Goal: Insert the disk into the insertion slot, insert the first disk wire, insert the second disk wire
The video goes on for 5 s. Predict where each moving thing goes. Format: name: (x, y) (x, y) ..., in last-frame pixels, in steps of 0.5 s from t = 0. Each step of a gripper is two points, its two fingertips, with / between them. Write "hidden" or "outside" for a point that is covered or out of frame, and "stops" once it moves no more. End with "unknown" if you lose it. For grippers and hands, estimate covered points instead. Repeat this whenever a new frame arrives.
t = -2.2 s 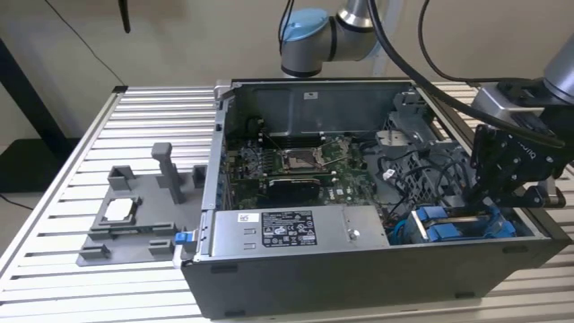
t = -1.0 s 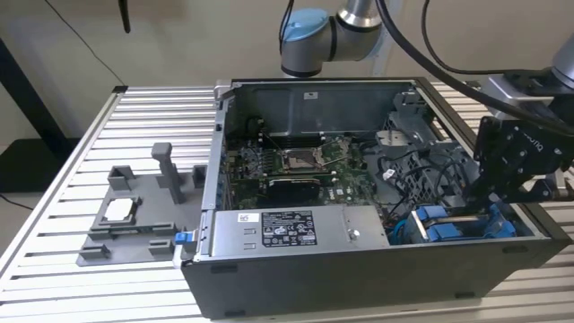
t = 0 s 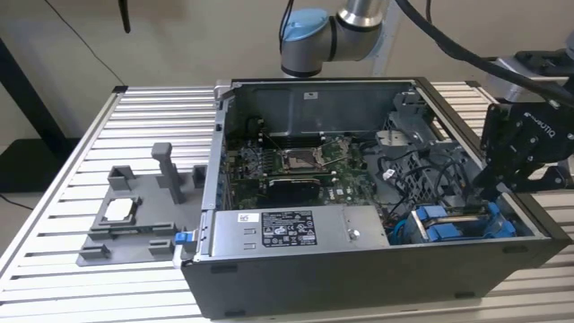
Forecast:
gripper: (479, 186)/(486, 196) (483, 181)/(490, 192) (485, 178)/(492, 188) (487, 175)/(494, 185) (489, 173)/(496, 183) (488, 172)/(496, 182) (484, 166)/(491, 176) (478, 162)/(484, 171) (468, 161)/(474, 171) (456, 161)/(462, 170) (448, 158)/(454, 167)

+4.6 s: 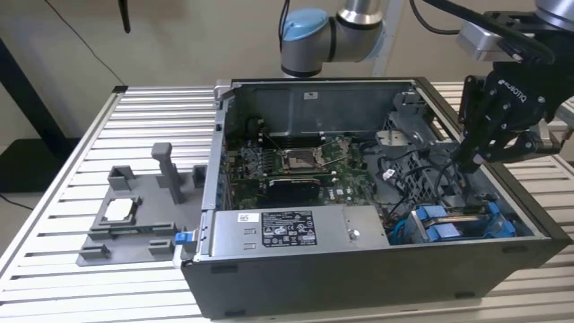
gripper: (454, 160)/(460, 170) (446, 157)/(452, 166) (444, 152)/(450, 161) (439, 147)/(444, 156) (435, 144)/(441, 153) (433, 143)/(439, 152) (429, 144)/(435, 153) (426, 145)/(432, 154) (422, 146)/(428, 155) stops

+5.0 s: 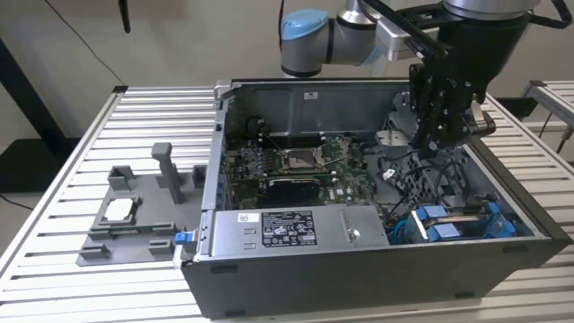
gripper: (419, 147)/(425, 156) (417, 147)/(423, 156) (415, 147)/(421, 156) (414, 148)/(421, 157) (414, 149)/(420, 157) (416, 151)/(418, 155) (416, 151)/(418, 155) (418, 154)/(421, 157) (424, 160)/(426, 163) (427, 164)/(429, 167) (428, 165)/(431, 168)

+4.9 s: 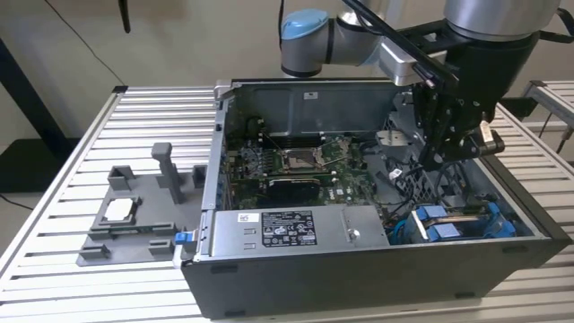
black disk cable with white label: (406, 163) (410, 165) (413, 167) (417, 168) (420, 169) (424, 170) (427, 171) stops
gripper: (428, 164)/(430, 167) (432, 168)/(434, 171) (436, 172)/(439, 176) (440, 176)/(442, 180) (443, 181)/(446, 184) (451, 192)/(454, 195) (455, 197)/(458, 200) (456, 197)/(458, 201) (452, 191)/(454, 195) (454, 192)/(457, 195) (454, 197)/(456, 200)

